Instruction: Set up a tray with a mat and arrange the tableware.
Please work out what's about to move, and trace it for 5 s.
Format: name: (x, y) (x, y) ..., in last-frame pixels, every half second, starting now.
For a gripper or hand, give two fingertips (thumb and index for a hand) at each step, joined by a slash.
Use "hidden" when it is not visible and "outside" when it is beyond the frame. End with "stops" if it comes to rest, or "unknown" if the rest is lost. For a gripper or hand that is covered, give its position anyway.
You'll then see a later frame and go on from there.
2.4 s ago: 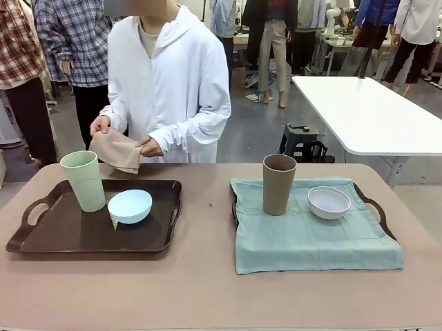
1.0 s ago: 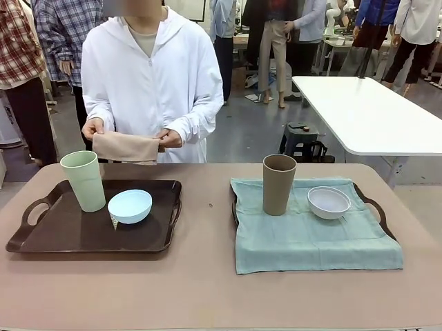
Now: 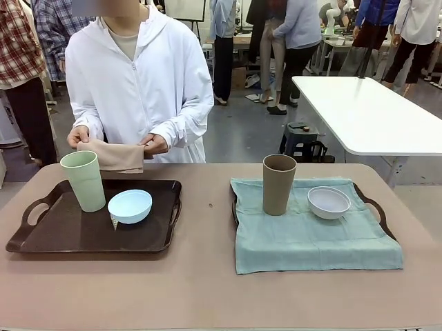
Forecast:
beige cloth mat: (113, 157) (116, 153) (125, 146) (119, 141) (118, 135) (132, 128) (140, 127) (146, 130) (149, 134) stops
hand on the left: (86, 142)/(79, 146) (90, 139)/(83, 142) (101, 129)/(93, 132) (107, 115)/(101, 118) (115, 103)/(109, 107) (125, 101)/(118, 106) (131, 98)/(127, 105) (135, 98)/(133, 106) (136, 102)/(135, 111) (134, 105)/(134, 114) (137, 108)/(136, 116)
hand on the right: (138, 144)/(143, 150) (144, 141)/(148, 146) (155, 135)/(158, 141) (154, 134)/(153, 139) (151, 130)/(148, 135) (145, 117)/(143, 123) (143, 109)/(142, 116) (144, 104)/(143, 111) (145, 104)/(143, 111) (144, 107)/(142, 113) (141, 106)/(143, 113)
robot's left gripper: outside outside outside outside outside outside outside (17, 116)/(36, 99) outside/(24, 104) (1, 120)/(29, 108) (19, 144)/(42, 130)
robot's right gripper: outside outside (437, 159)/(430, 128) (366, 129)/(347, 110) (318, 135)/(293, 122) (323, 130)/(298, 116) (296, 140)/(269, 128) (232, 153)/(197, 148) (223, 161)/(187, 157) (218, 163)/(182, 159) (191, 168)/(154, 170)

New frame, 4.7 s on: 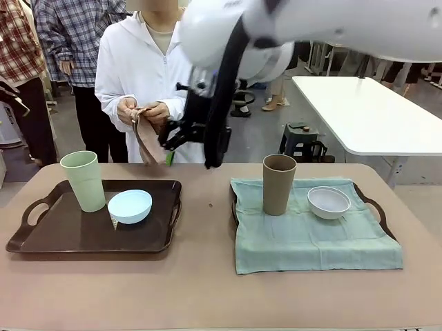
beige cloth mat: (148, 137) (149, 137) (148, 137) (146, 137) (144, 137) (138, 135) (127, 128) (124, 127) (123, 128) (126, 133) (130, 138)
hand on the left: (134, 107)/(133, 116) (137, 108)/(136, 117) (137, 110)/(136, 119) (137, 109)/(136, 118) (137, 108)/(135, 117) (127, 105)/(122, 113) (83, 95)/(77, 99) (88, 88)/(82, 92) (112, 84)/(104, 87) (127, 88)/(121, 91) (133, 95)/(130, 101)
hand on the right: (143, 108)/(142, 114) (141, 107)/(143, 114) (142, 108)/(144, 115) (142, 108)/(144, 115) (142, 108)/(143, 115) (144, 107)/(145, 114) (180, 105)/(181, 111) (179, 107)/(180, 113) (164, 110)/(164, 118) (150, 108)/(151, 116) (144, 105)/(145, 112)
robot's left gripper: (10, 129)/(36, 116) (24, 154)/(47, 140) (25, 158)/(49, 145) (41, 163)/(58, 148) (50, 168)/(63, 152) (55, 179)/(70, 164) (61, 179)/(74, 163) (63, 180)/(76, 164) (77, 188)/(89, 168) (82, 197)/(95, 177) (94, 202)/(104, 187)
robot's right gripper: (203, 169)/(167, 166) (193, 163)/(158, 168) (192, 162)/(158, 167) (186, 172)/(152, 175) (176, 188)/(144, 188) (169, 195)/(137, 193) (165, 201)/(134, 199) (166, 200)/(134, 199) (166, 203)/(135, 202) (165, 207)/(134, 206) (157, 209)/(140, 209)

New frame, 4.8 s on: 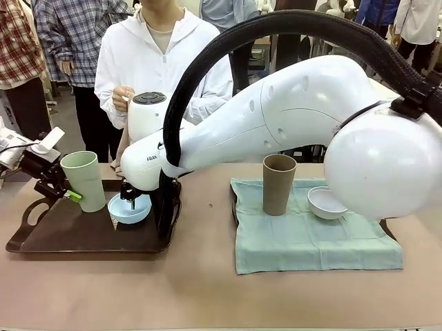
light green cup: (84, 181) (86, 183) (86, 182) (79, 173) (41, 127) (26, 111) stops
light blue bowl: (130, 206) (130, 206) (129, 203) (125, 201) (118, 161) (117, 142) (114, 138) stops
beige cloth mat: (129, 138) (132, 139) (130, 134) (130, 128) (124, 118) (123, 109) (116, 134) (93, 176) (99, 197) (92, 230) (95, 227)
hand on the left: (133, 93)/(128, 97) (135, 99)/(131, 105) (123, 93)/(114, 96) (90, 88)/(84, 93) (62, 62)/(69, 75) (51, 48)/(61, 63) (44, 99)/(47, 111) (6, 163)/(13, 172) (0, 201)/(0, 210) (6, 209)/(1, 226) (40, 189)/(32, 200)
hand on the right: (143, 105)/(144, 112) (145, 104)/(146, 112) (154, 107)/(155, 115) (175, 103)/(177, 109) (182, 77)/(180, 85) (183, 67)/(180, 77) (172, 115)/(172, 122) (170, 164)/(171, 173) (170, 203)/(164, 212) (164, 210)/(168, 226) (172, 188)/(176, 199)
robot's left gripper: (87, 201)/(101, 182) (102, 199)/(104, 195) (97, 201)/(105, 191) (88, 197)/(100, 181) (48, 149)/(63, 131) (32, 136)/(48, 117) stops
robot's right gripper: (164, 208)/(134, 207) (153, 208)/(144, 208) (150, 207)/(145, 207) (146, 203)/(144, 203) (141, 162)/(139, 162) (143, 140)/(140, 140) stops

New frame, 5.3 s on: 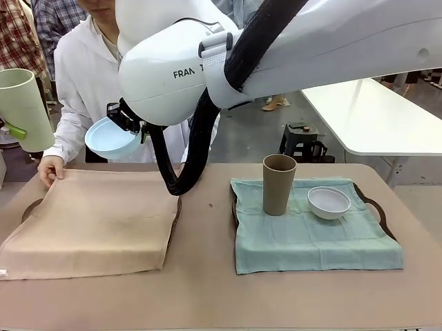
light green cup: (25, 110) (25, 110) (26, 113) (45, 140) (58, 159) (65, 167) (75, 179) (79, 185) stops
light blue bowl: (113, 138) (113, 138) (116, 144) (124, 167) (129, 182) (129, 189) (128, 199) stops
hand on the left: (61, 177)/(51, 185) (84, 165)/(77, 166) (142, 161)/(136, 165) (134, 168)/(128, 174) (130, 172)/(124, 179) (131, 172)/(125, 179) outside outside outside outside outside
hand on the right: (178, 174)/(180, 183) (207, 154)/(207, 161) (224, 172)/(227, 181) outside outside outside outside outside outside outside outside
robot's left gripper: (33, 137)/(48, 117) (33, 137)/(48, 117) (35, 142)/(50, 122) (59, 176)/(73, 159) (65, 180)/(79, 164) (75, 192)/(89, 174) (84, 203)/(97, 185) (88, 207)/(102, 189) (89, 209)/(103, 192) (85, 207)/(100, 188) (66, 201)/(82, 183)
robot's right gripper: (141, 140)/(138, 140) (141, 140)/(138, 140) (144, 148)/(141, 147) (151, 181)/(149, 181) (149, 183)/(147, 183) (151, 193)/(149, 193) (148, 201)/(146, 201) (148, 204)/(146, 204) (153, 203)/(139, 203) (156, 201)/(137, 201) (165, 191)/(139, 193)

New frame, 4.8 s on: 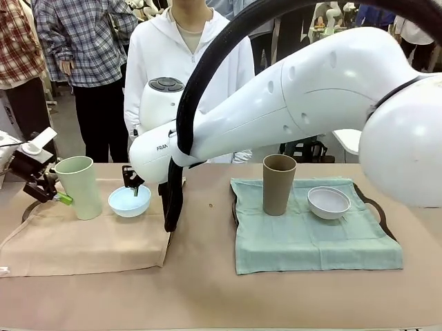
robot's left gripper: (77, 204)/(92, 185) (48, 195)/(64, 178) (45, 177)/(42, 161) (42, 176)/(30, 159) (53, 174)/(38, 156) (51, 174)/(36, 156) (51, 174)/(36, 156) (51, 174)/(36, 156) (54, 177)/(32, 164) (57, 170)/(30, 165) (54, 170)/(27, 165)
robot's right gripper: (160, 193)/(134, 193) (178, 186)/(149, 190) (201, 176)/(171, 181) (212, 169)/(181, 173) (217, 164)/(186, 169) (214, 164)/(183, 169) (214, 164)/(183, 169) (214, 164)/(183, 169) (217, 164)/(186, 168) (282, 151)/(249, 147) (324, 155)/(290, 149)

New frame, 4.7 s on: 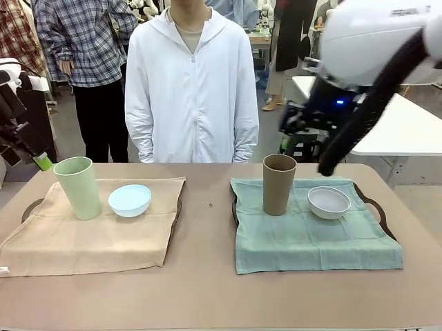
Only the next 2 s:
robot's left gripper: (54, 169)/(27, 165) (54, 169)/(27, 165) (22, 139)/(8, 152) outside outside
robot's right gripper: (319, 154)/(285, 148) (322, 154)/(289, 149) (367, 165)/(343, 145) (426, 174)/(419, 139) outside/(441, 141)

